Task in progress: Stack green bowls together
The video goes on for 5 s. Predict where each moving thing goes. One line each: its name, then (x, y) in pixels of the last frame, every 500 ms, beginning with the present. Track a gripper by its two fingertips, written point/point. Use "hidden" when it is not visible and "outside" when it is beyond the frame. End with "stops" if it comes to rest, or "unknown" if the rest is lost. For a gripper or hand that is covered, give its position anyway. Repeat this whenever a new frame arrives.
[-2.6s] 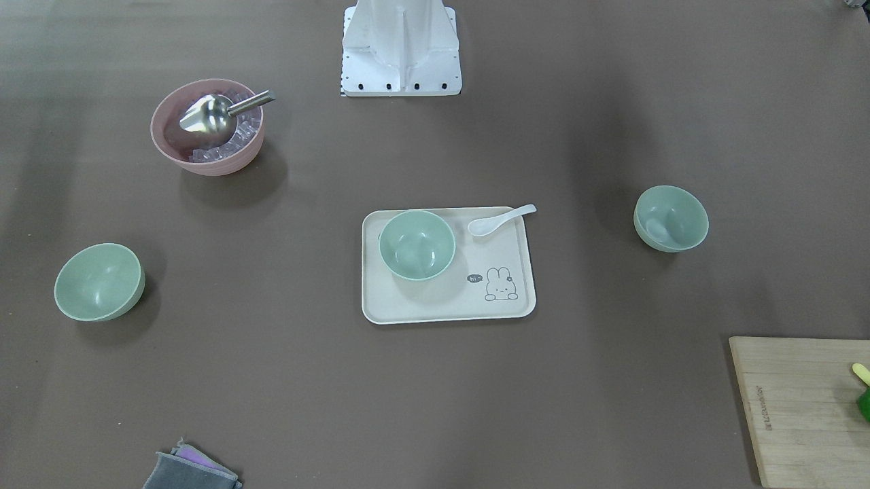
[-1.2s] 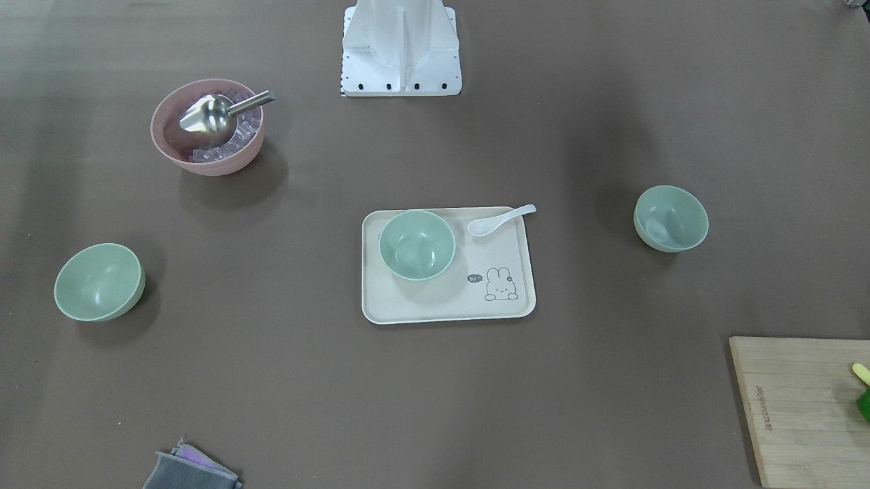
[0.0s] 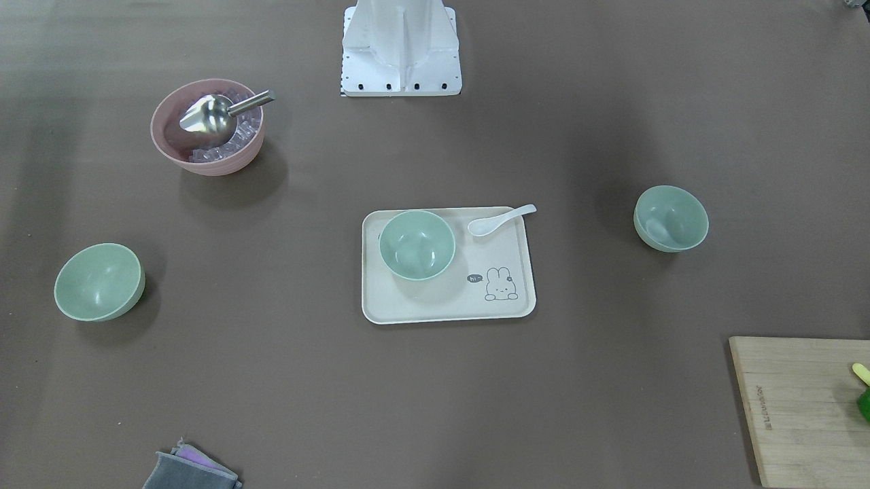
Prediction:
green bowl: (672, 219) (672, 219) (672, 219) (672, 219) (672, 219) (672, 219) (672, 219) (671, 219) (670, 219) (669, 219) (631, 219)
robot's left gripper: outside (863, 223)/(810, 207) (782, 246)/(734, 239) (751, 232)/(708, 228) (729, 220)/(690, 215) (712, 220)/(687, 216) (700, 220)/(691, 219) stops

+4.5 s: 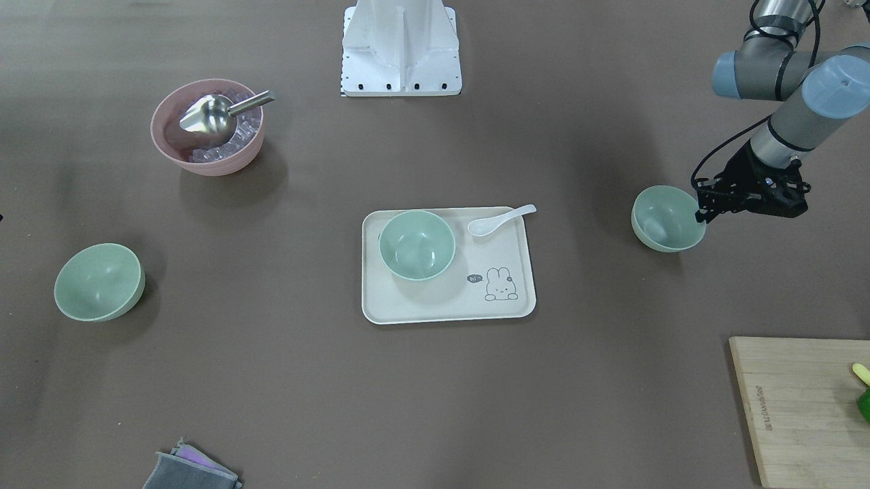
green bowl: (669, 219) (631, 219) (593, 220) (555, 220) (489, 218) (424, 216) (410, 224) (408, 233) (410, 236) stops
robot's left gripper: (699, 221)/(693, 220) (695, 220)/(694, 220) (675, 222)/(673, 222) (592, 221)/(590, 221) (494, 207)/(492, 207) (453, 212)/(451, 212) (446, 219)/(444, 220) (446, 229)/(444, 230) (447, 231)/(445, 231) (450, 237)/(448, 237) (450, 238)/(448, 238)

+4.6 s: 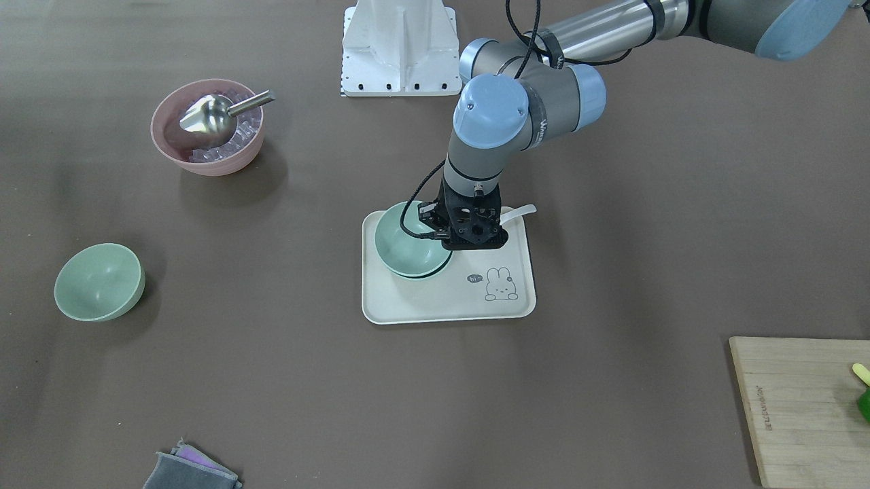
robot's left gripper: (450, 237)/(448, 237) (450, 238)/(448, 238) (451, 239)/(449, 239) (450, 243)/(448, 243) (450, 243)/(447, 243) (461, 242)/(434, 242) (491, 234)/(441, 233) (606, 210)/(550, 203) (803, 206)/(748, 195) outside/(853, 185) outside/(862, 179)
robot's right gripper: outside outside outside outside outside outside outside (11, 233)/outside (44, 241)/outside (73, 251)/(14, 248) (68, 272)/(15, 272)

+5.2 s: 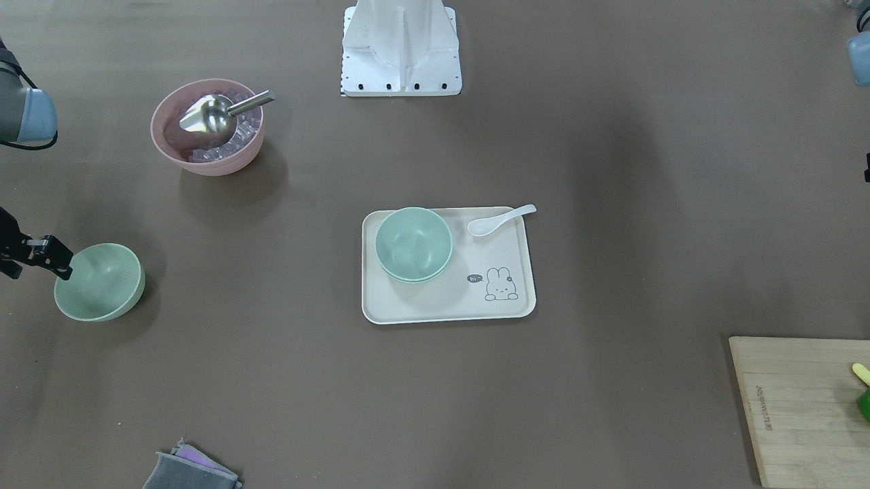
green bowl: (99, 283) (99, 283) (99, 283) (97, 283) (97, 283) (99, 283) (99, 283) (99, 283) (99, 283) (99, 283) (118, 292)
robot's right gripper: (67, 275)/(18, 274) (64, 279)/(29, 277) (66, 283)/(51, 282) (69, 282)/(55, 281) (68, 282)/(54, 281) (67, 282)/(53, 281) (65, 284)/(51, 283) (65, 285)/(52, 284) (67, 285)/(55, 284) (67, 285)/(60, 284) (81, 293)/(78, 293)

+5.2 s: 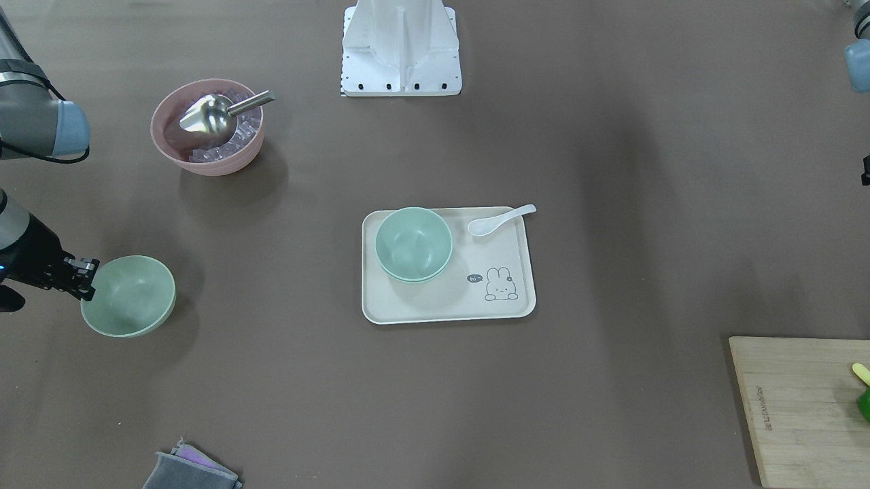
green bowl: (128, 296) (216, 266) (303, 236) (371, 215) (386, 217) (401, 219) (412, 221) (413, 225) (413, 229) (415, 233) (416, 236)
robot's left gripper: outside/(859, 181) outside/(860, 184) outside/(858, 183) outside/(859, 180) outside/(858, 169) outside/(857, 164) stops
robot's right gripper: (97, 300)/(94, 300) (191, 300)/(188, 300) (276, 258)/(273, 259) (339, 218)/(336, 218) (366, 203)/(364, 203) (370, 210)/(367, 210) (373, 231)/(370, 231) (370, 239)/(367, 239) (373, 239)/(371, 240) stops

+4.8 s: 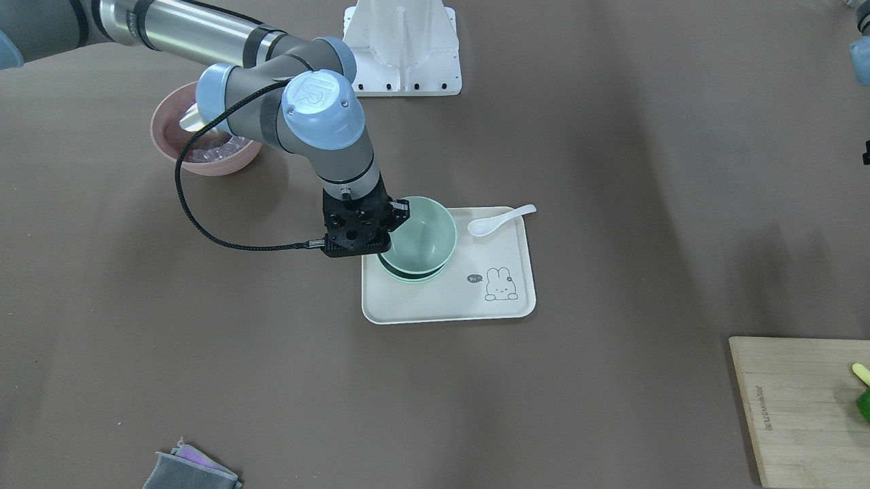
robot's left gripper: outside/(860, 160) outside/(860, 161) outside/(860, 161) outside/(860, 161) outside/(860, 161) outside/(860, 161) outside/(867, 163) outside stops
robot's right gripper: (379, 242)/(376, 243) (377, 243)/(374, 244) (377, 245)/(374, 245) (378, 250)/(376, 250) (380, 250)/(375, 250) (395, 247)/(351, 253) (276, 271)/(217, 285) (52, 279)/outside outside outside outside

